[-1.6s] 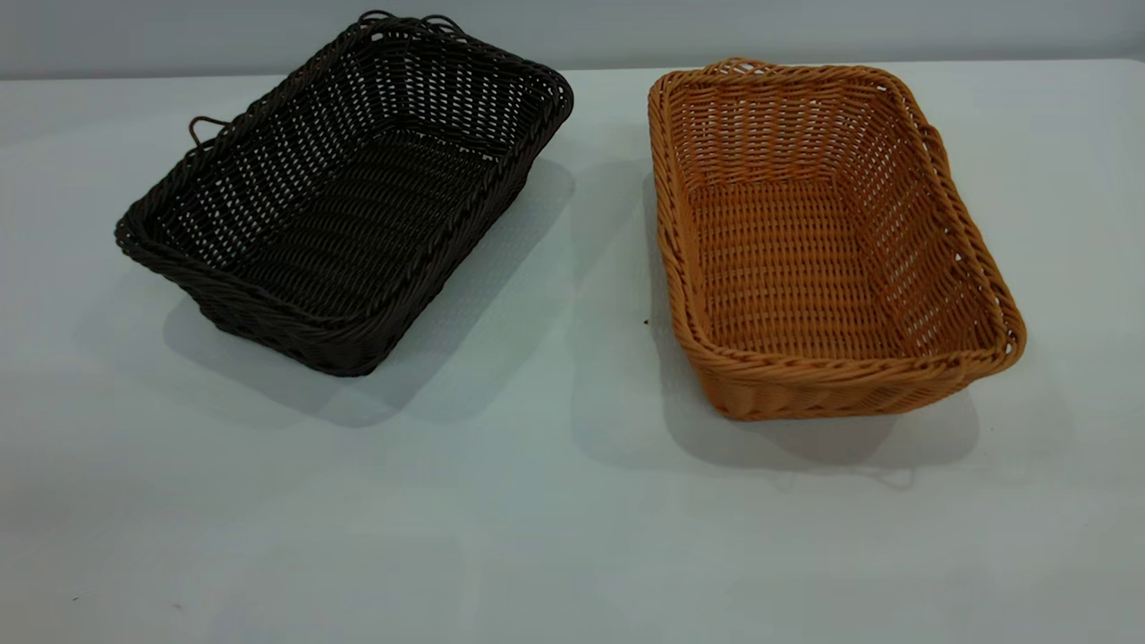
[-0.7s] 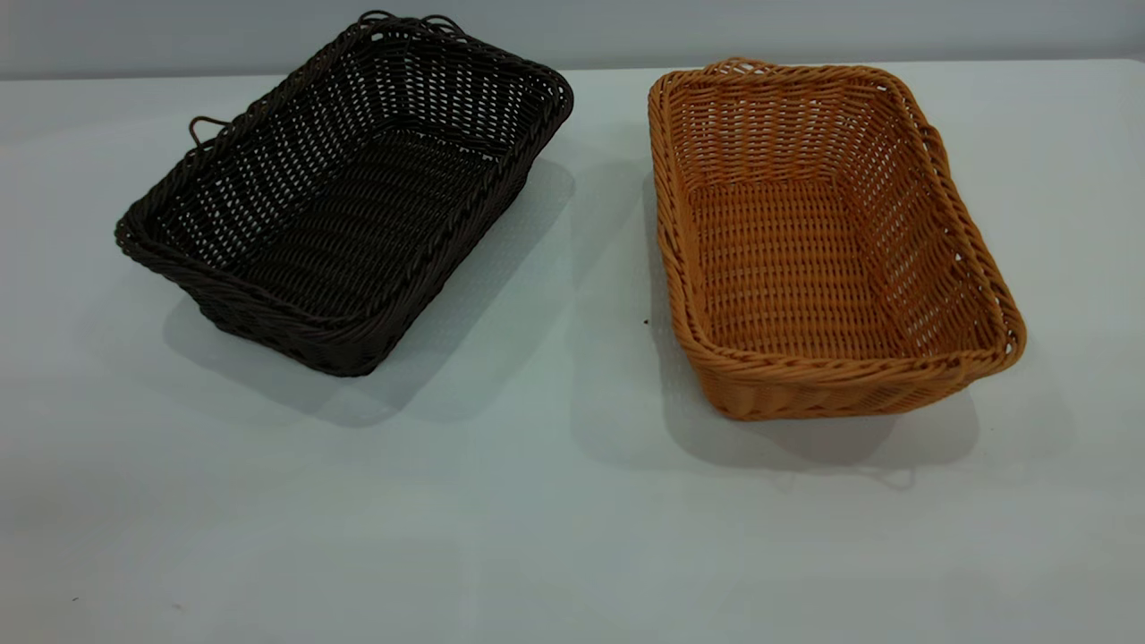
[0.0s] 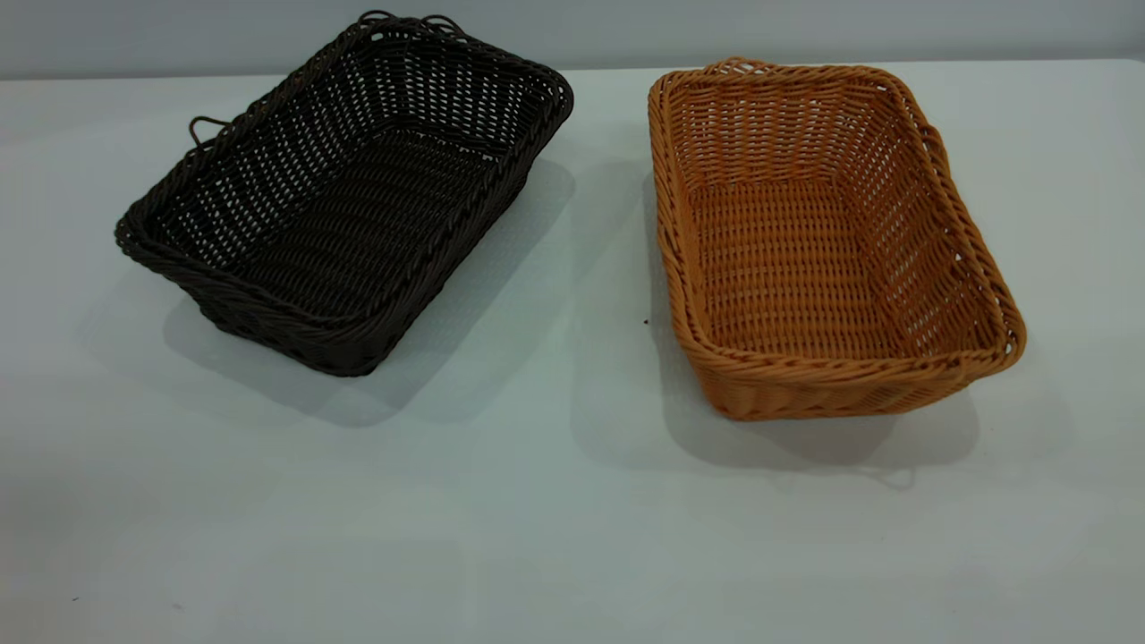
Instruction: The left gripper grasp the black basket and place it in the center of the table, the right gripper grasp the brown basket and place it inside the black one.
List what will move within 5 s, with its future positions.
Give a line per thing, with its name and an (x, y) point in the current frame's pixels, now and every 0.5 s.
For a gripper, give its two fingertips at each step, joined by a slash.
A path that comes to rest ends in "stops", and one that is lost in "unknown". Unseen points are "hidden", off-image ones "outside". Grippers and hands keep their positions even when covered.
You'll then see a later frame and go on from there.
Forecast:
black wicker basket: (347, 199) (347, 199) (347, 199) (347, 199) (347, 199) (347, 199) (347, 199) (347, 199) (352, 193) (385, 201) (461, 249)
brown wicker basket: (821, 240) (821, 240) (821, 240) (821, 240) (821, 240) (821, 240) (821, 240) (822, 239) (819, 227) (828, 150) (856, 9)
robot's left gripper: outside outside outside outside outside outside/(10, 16) (110, 34)/(180, 41) (203, 123)/(264, 128) (243, 188)/(279, 191) (262, 182)/(270, 183) (406, 192)/(409, 199)
robot's right gripper: outside outside outside (701, 299)/(773, 411) (695, 333)/(739, 428) (768, 318)/(798, 402) (790, 316)/(814, 399) (796, 316)/(820, 399) (821, 331)/(836, 381) (868, 276)/(871, 286) outside/(977, 3)

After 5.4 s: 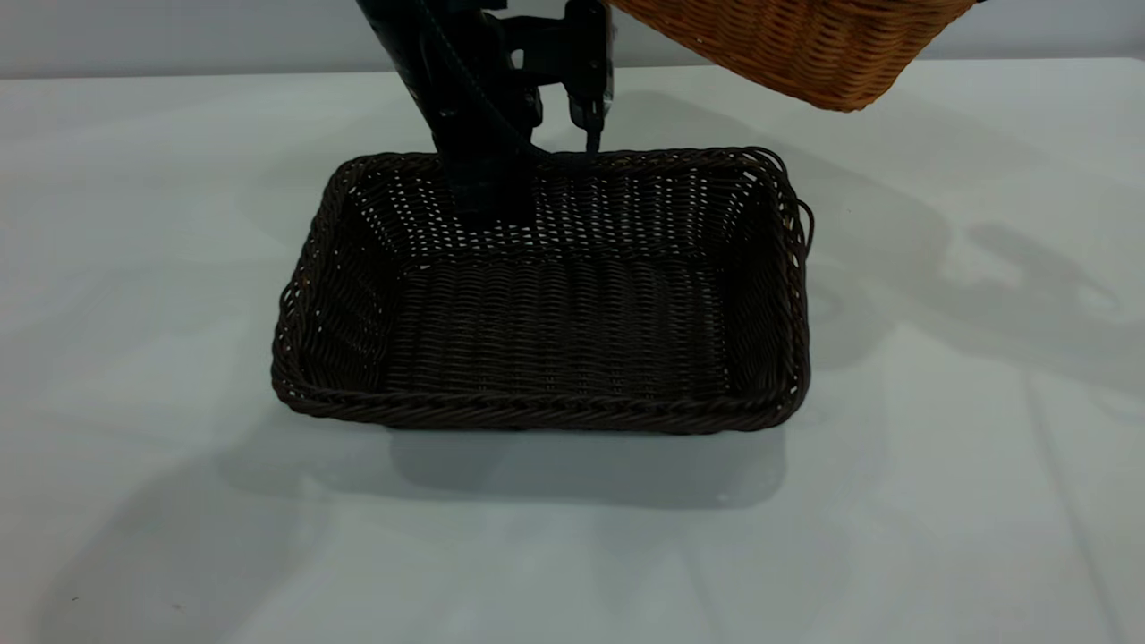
black wicker basket: (544, 292) (558, 299) (557, 303) (555, 306) (542, 327) (535, 336) (535, 336) (535, 336) (533, 332) (521, 283) (515, 258)
brown wicker basket: (793, 7) (790, 3) (755, 35) (641, 99) (535, 156) (497, 114) (555, 169) (552, 232) (534, 262) (524, 221) (519, 194)
robot's left gripper: (531, 212)/(531, 220) (546, 206)/(546, 230) (523, 124)/(520, 170) outside outside outside stops
robot's right gripper: outside outside outside (930, 65)/(938, 74) (761, 171)/(771, 178) (763, 67)/(773, 75) (815, 81)/(825, 86) (796, 121)/(806, 126) (752, 199)/(763, 203) (742, 165)/(756, 171) (742, 175)/(770, 187)

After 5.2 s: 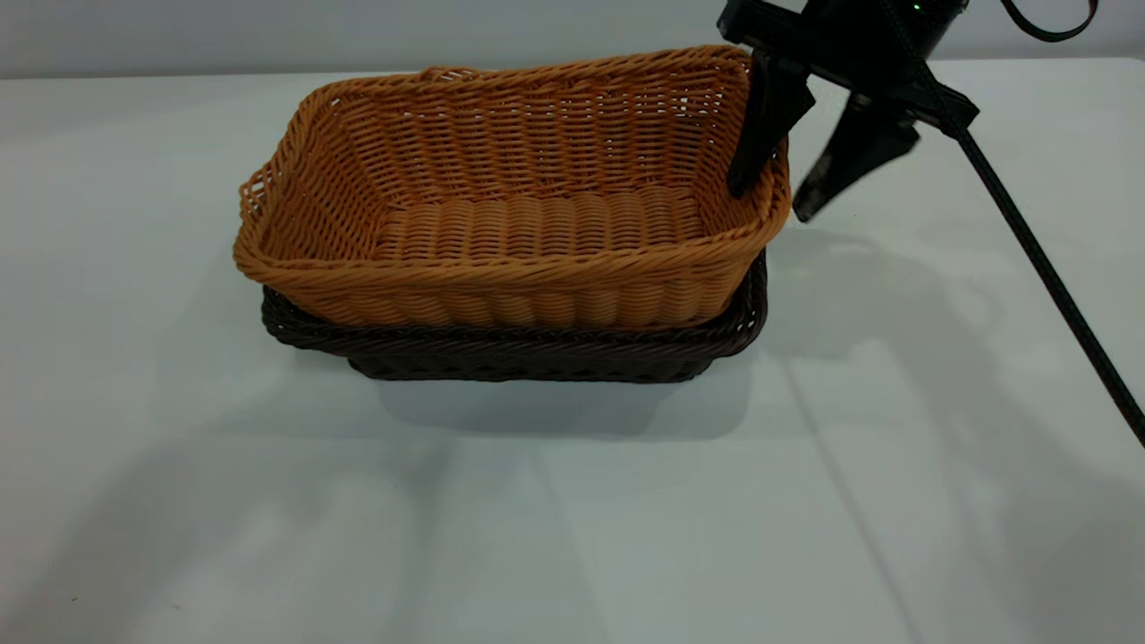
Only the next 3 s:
robot's right gripper: (740, 190)/(789, 209) (769, 106)/(839, 126) outside outside outside outside outside

